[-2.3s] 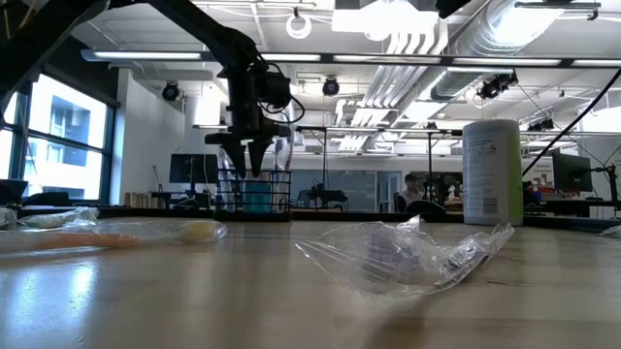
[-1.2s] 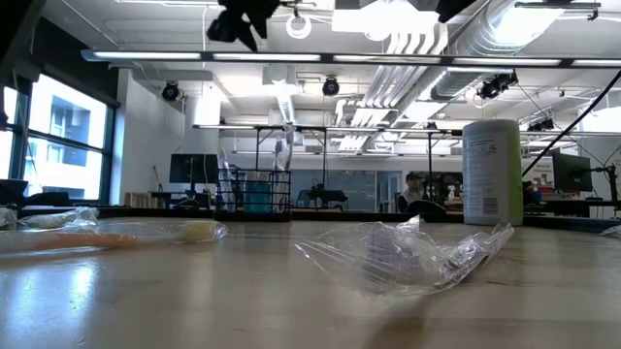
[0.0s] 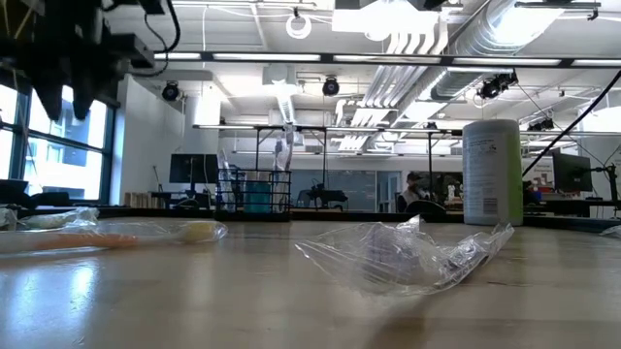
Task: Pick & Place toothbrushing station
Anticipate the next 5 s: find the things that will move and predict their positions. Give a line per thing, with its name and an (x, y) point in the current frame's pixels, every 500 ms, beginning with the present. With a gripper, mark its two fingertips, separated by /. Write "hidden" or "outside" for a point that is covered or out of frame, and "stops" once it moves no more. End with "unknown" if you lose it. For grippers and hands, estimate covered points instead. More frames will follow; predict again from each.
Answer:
robot's left gripper: (54, 119)/(79, 119) (33, 162)/(60, 164) (68, 168)/(91, 168) (90, 185)/(100, 180) (97, 187)/(94, 181) (73, 185)/(89, 181) (64, 191)/(93, 191) (38, 224)/(69, 225) (38, 230)/(71, 229) (64, 220)/(95, 218) (93, 222)/(121, 218)
robot's right gripper: outside/(428, 10) outside/(431, 12) outside/(431, 12) outside/(427, 12) (426, 6)/(425, 19) (428, 8)/(426, 20) (427, 7)/(425, 19) (427, 6)/(426, 19) (421, 9)/(420, 22) stops

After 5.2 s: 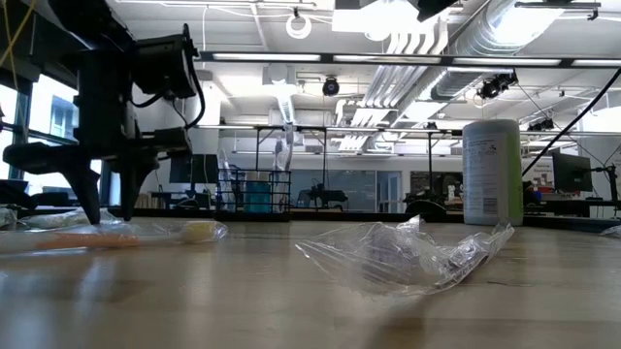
plastic-wrapped green and white toothbrush: (80, 222) (89, 221) (105, 214) (148, 181) (182, 145) (213, 108) (228, 106) (231, 126) (227, 140) (226, 155) (228, 166)
robot's left gripper: (93, 223)/(122, 219) (71, 237)/(99, 234) (88, 235)/(89, 235) (147, 187)/(147, 187) (207, 89)/(207, 89) (232, 71)/(232, 71) (224, 101)/(224, 101) (234, 127)/(234, 127) (225, 136)/(225, 136) (221, 153)/(221, 153) (225, 166)/(225, 166)
robot's right gripper: (422, 11)/(420, 23) (421, 10)/(419, 22) (418, 8)/(417, 21) (416, 6)/(415, 19) (419, 8)/(417, 21) (419, 13)/(417, 25) (418, 29)/(419, 38) (408, 43)/(409, 52) (408, 43)/(408, 53) (388, 37)/(391, 48) (383, 42)/(386, 54)

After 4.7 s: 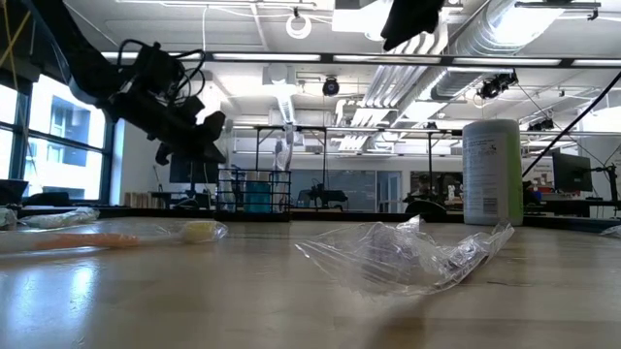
robot's left gripper: (225, 160)/(225, 160) (225, 168)/(225, 168) (227, 166)/(227, 166) (225, 173)/(225, 173) (225, 174)/(227, 173) (228, 162)/(235, 160) (229, 136)/(236, 132) (224, 99)/(230, 94) (252, 54)/(257, 47) (230, 44)/(234, 33) (213, 57)/(215, 45)
robot's right gripper: (383, 39)/(386, 51) (382, 42)/(385, 54) (385, 45)/(388, 56) (381, 44)/(384, 56) (378, 46)/(381, 58) (382, 48)/(385, 60) (387, 51)/(388, 63) (391, 53)/(392, 64) (410, 50)/(410, 63) (436, 7)/(431, 31) outside/(428, 2)

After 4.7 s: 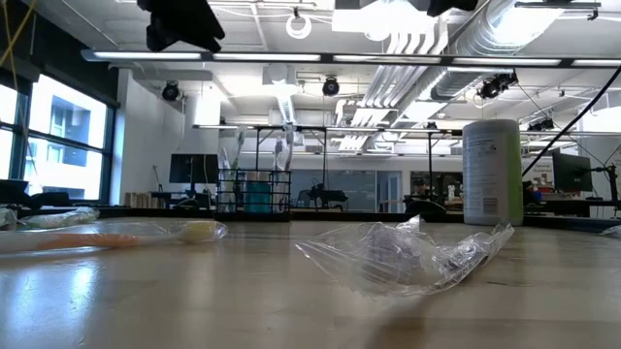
plastic-wrapped white toothbrush: (48, 220) (48, 220) (48, 220) (48, 220) (48, 220) (48, 220) (49, 220) (54, 220) (101, 172) (213, 51) hidden
robot's left gripper: (220, 51)/(223, 39) (192, 64)/(194, 51) (89, 99)/(99, 91) (49, 154)/(65, 156) (48, 197)/(68, 198) (54, 202)/(73, 203) (24, 231)/(47, 232) (31, 231)/(39, 232) (77, 212)/(80, 212) (207, 93)/(208, 91) outside
robot's right gripper: outside/(433, 17) outside/(419, 0) outside/(441, 27) (418, 25)/(420, 50) (415, 31)/(413, 54) (417, 32)/(414, 54) (419, 35)/(415, 56) (418, 37)/(415, 57) (415, 37)/(412, 57) (378, 11)/(384, 34) outside

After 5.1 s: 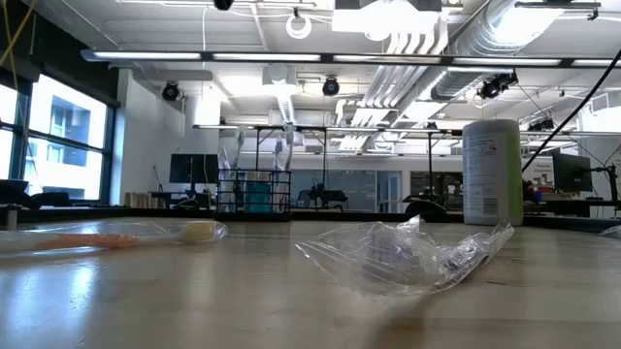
plastic-wrapped white toothbrush: hidden hidden hidden hidden hidden (314, 4) (297, 17) (290, 53) (287, 93) (283, 113) (281, 131)
robot's left gripper: outside outside outside outside outside outside outside (191, 7)/outside (185, 60)/(197, 37) (185, 79)/(199, 60) (190, 90)/(204, 71)
robot's right gripper: outside outside outside outside outside outside outside (294, 35)/(294, 35) (284, 81)/(285, 81) (280, 103)/(280, 103) (276, 118)/(277, 118)

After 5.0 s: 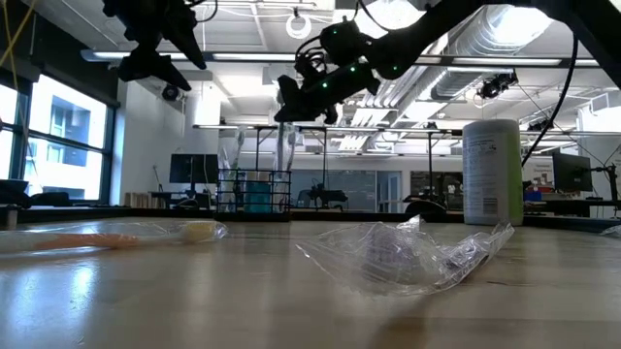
plastic-wrapped white toothbrush: (281, 131) (278, 148) (281, 151) (280, 163) stops
robot's left gripper: (190, 90)/(204, 71) (195, 89)/(209, 69) (198, 86)/(212, 65) (201, 84)/(214, 63) (201, 84)/(214, 63) (201, 84)/(215, 63) (200, 83)/(214, 60) (200, 82)/(213, 59) (199, 81)/(211, 57) (198, 79)/(210, 54) (200, 84)/(212, 61)
robot's right gripper: (276, 118)/(277, 118) (274, 134)/(274, 134) (280, 137)/(280, 137) (279, 148)/(280, 148) (278, 146)/(280, 147) (273, 144)/(279, 148) (271, 142)/(284, 148) (265, 132)/(278, 139) (276, 114)/(289, 121) (284, 21)/(294, 36) (398, 27)/(403, 50)

